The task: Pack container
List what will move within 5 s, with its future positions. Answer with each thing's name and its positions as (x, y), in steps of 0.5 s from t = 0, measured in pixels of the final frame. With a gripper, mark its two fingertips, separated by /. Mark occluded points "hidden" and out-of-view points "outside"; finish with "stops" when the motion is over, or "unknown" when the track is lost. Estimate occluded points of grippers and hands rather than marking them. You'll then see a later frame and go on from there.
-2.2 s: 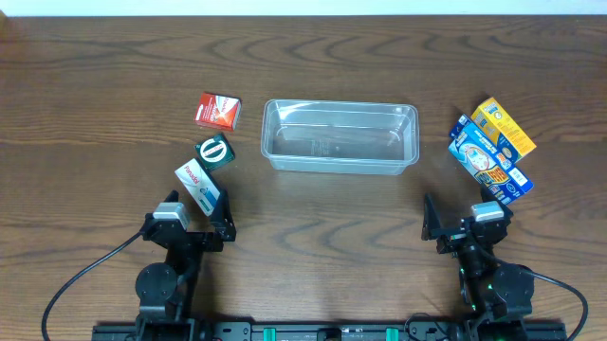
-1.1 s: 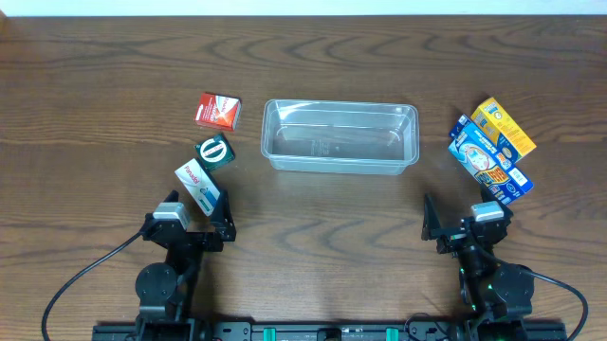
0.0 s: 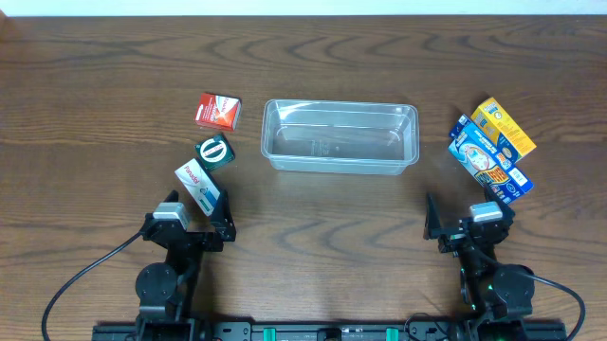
blue Kool Fever box: (490, 160) (490, 160) (490, 160) (490, 160) (490, 161) (489, 161) (487, 164) (478, 173) (472, 170) (466, 162) (463, 140)
robot's right gripper: (430, 194)/(483, 185) (427, 191)/(479, 178) (435, 126)/(491, 113) (459, 114)/(512, 110) (458, 140)/(504, 143) (462, 143)/(502, 143) (463, 152)/(490, 152) (470, 154)/(482, 154) (471, 149)/(478, 149) (465, 149)/(469, 150) (474, 126)/(478, 126)

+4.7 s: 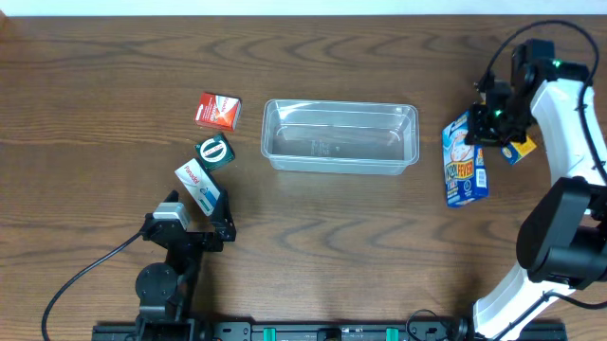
blue Kool Fever box: (465, 158) (462, 127) (426, 106) (383, 87) (363, 90) (371, 121) (363, 132) (354, 142) (349, 148) stops
robot's right gripper: (468, 140)/(472, 141) (468, 112)/(473, 112) (424, 82)/(430, 82) (363, 59)/(372, 60) (380, 79)/(390, 85) (372, 99)/(379, 106) (342, 107)/(355, 123) (325, 100)/(361, 116) (299, 124)/(323, 119) (300, 142)/(310, 139) (299, 138)/(317, 133)

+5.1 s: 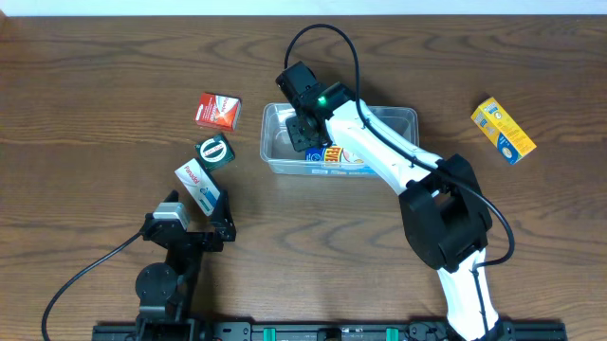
blue Kool Fever box: (349, 148) (349, 148) (349, 148) (350, 148) (353, 148) (356, 148) (362, 147) stops
robot's right gripper: (300, 137)/(318, 132) (300, 145)/(325, 136) (299, 147)/(336, 143) (302, 148)/(342, 148) (306, 153)/(347, 151) (313, 151)/(354, 148) (320, 150)/(361, 146) (314, 144)/(357, 139) (355, 106)/(404, 105) (503, 96)/(553, 117) (493, 113)/(543, 115)

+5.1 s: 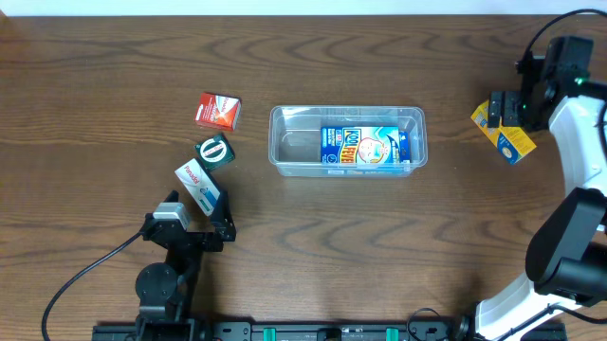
yellow box: (504, 130) (504, 130) (505, 130) (505, 130) (505, 130) (505, 130) (500, 114) (439, 86) (318, 159) (312, 160) (309, 160)
robot's right gripper: (492, 113)/(542, 114) (482, 127)/(527, 125) (472, 134)/(510, 140) (480, 130)/(517, 137) (495, 129)/(517, 134) (499, 130)/(512, 134) (505, 109)/(519, 112) (418, 83)/(435, 77) (361, 114)/(376, 101) (363, 121)/(377, 108) (332, 152)/(353, 135)

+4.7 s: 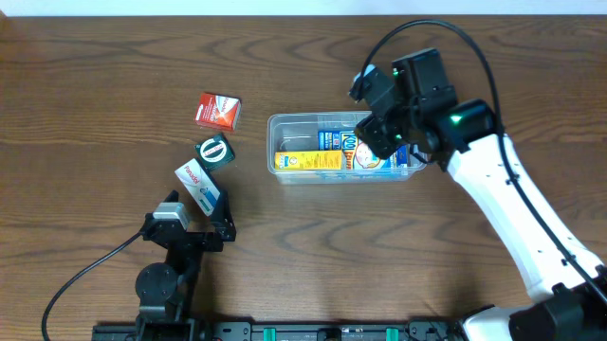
robot's right gripper: (355, 133)/(371, 119) (331, 158)/(354, 143) (330, 161)/(364, 151) (325, 165)/(360, 158) (335, 164)/(371, 159) (350, 161)/(386, 156) (364, 160)/(402, 155) (360, 158)/(398, 152) (319, 130)/(356, 121) (293, 145)/(329, 135) (288, 148)/(324, 132)

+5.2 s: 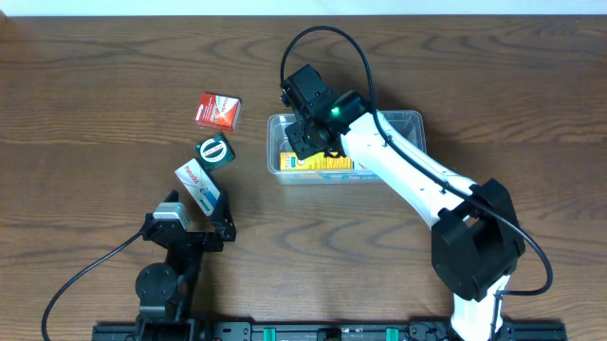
yellow box: (316, 161) (316, 161) (316, 161) (316, 161) (316, 161) (324, 161) (345, 161) (363, 160) (373, 159) stops
robot's right gripper: (298, 141)/(313, 134) (287, 140)/(287, 140) (279, 142)/(279, 142) (279, 147)/(279, 147) (274, 156)/(274, 156) (282, 162)/(282, 162) (305, 158)/(305, 158) (326, 154)/(326, 154) (332, 155)/(332, 155) (334, 159)/(334, 159) (326, 160)/(333, 156)

